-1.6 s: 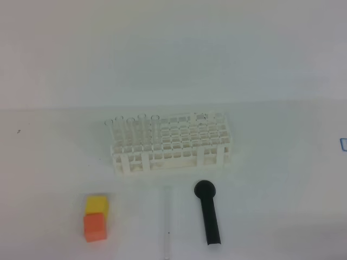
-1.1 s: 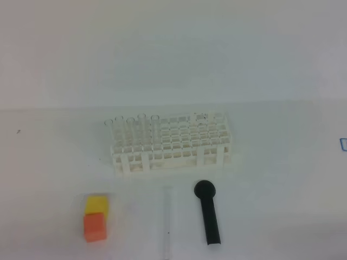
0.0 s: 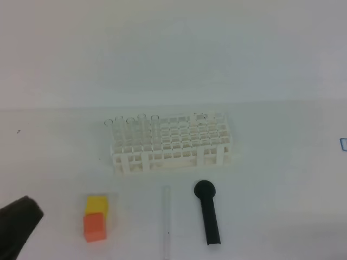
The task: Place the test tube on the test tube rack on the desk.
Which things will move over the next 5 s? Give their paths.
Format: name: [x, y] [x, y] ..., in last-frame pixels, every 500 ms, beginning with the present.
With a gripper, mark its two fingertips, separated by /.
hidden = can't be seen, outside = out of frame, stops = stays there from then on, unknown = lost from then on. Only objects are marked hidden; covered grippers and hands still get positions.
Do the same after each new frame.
clear glass test tube: [167, 223] [167, 223] [167, 223] [167, 223] [167, 223] [165, 223] [166, 221] [167, 196] [168, 156] [170, 115] [152, 153]
left gripper: [29, 198]/[41, 211] [91, 223]/[96, 231] [155, 259]/[171, 259] [153, 231]/[172, 233] [152, 248]/[182, 249] [157, 251]/[170, 252] [160, 249]/[172, 251] [161, 226]/[172, 229] [160, 188]/[171, 191] [159, 149]/[171, 154] [149, 188]/[162, 197]

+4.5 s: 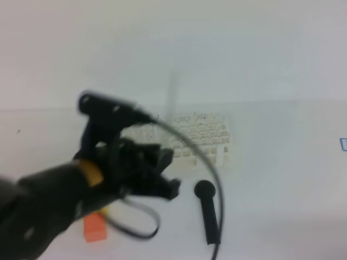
clear glass test tube: [170, 115] [152, 153] [195, 188] [195, 178] [205, 184] [220, 213] [216, 201] [212, 188] [213, 183] [213, 182] [216, 173]
left gripper: [159, 149]/[171, 154] [149, 188]/[162, 197] [187, 220]/[198, 234] [191, 213]/[203, 226] [202, 219]/[214, 234] [207, 240]/[221, 257] [205, 230]/[219, 246] [203, 220]/[217, 234] [205, 216]/[221, 230] [204, 214]/[224, 234] [202, 221]/[219, 240]
right gripper: outside outside outside outside [326, 253]/[323, 259] [278, 166]/[276, 181] [241, 155]/[238, 174] [204, 144]/[200, 167] [191, 136]/[186, 160] [189, 139]/[186, 157] [194, 132]/[190, 146]

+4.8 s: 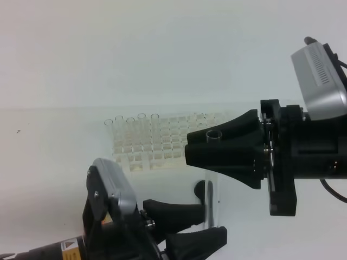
clear glass test tube: [213, 181] [222, 161] [229, 145] [227, 147] [224, 150] [224, 151] [224, 150] [218, 163] [220, 174] [208, 157] [185, 126]
left gripper: [204, 213]/[226, 236] [198, 232]/[210, 247] [170, 232]/[175, 240] [80, 174]/[88, 181] [87, 176]/[95, 183] [74, 185]/[81, 193] outside outside outside outside outside
right gripper: [188, 140]/[186, 155] [202, 120]/[197, 133] [213, 104]/[206, 116] [210, 107]/[203, 119] [206, 110]/[200, 122] [205, 110]/[199, 123] [205, 111]/[199, 124] [197, 129]/[192, 141] [197, 143]/[192, 155] [193, 123]/[187, 132] [184, 88]/[175, 93]

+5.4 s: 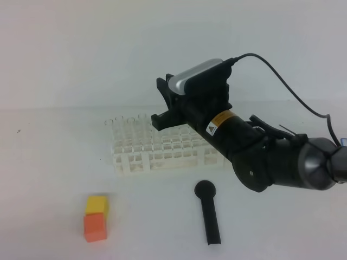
clear glass test tube: [169, 119] [169, 126] [169, 134] [169, 138] stops
right gripper: [169, 78]/[159, 83] [167, 87]/[158, 92] [166, 95]/[156, 100] [169, 89]/[155, 97] [174, 75]/[158, 82] [207, 51]/[192, 57] [239, 32]/[225, 40] outside outside outside outside

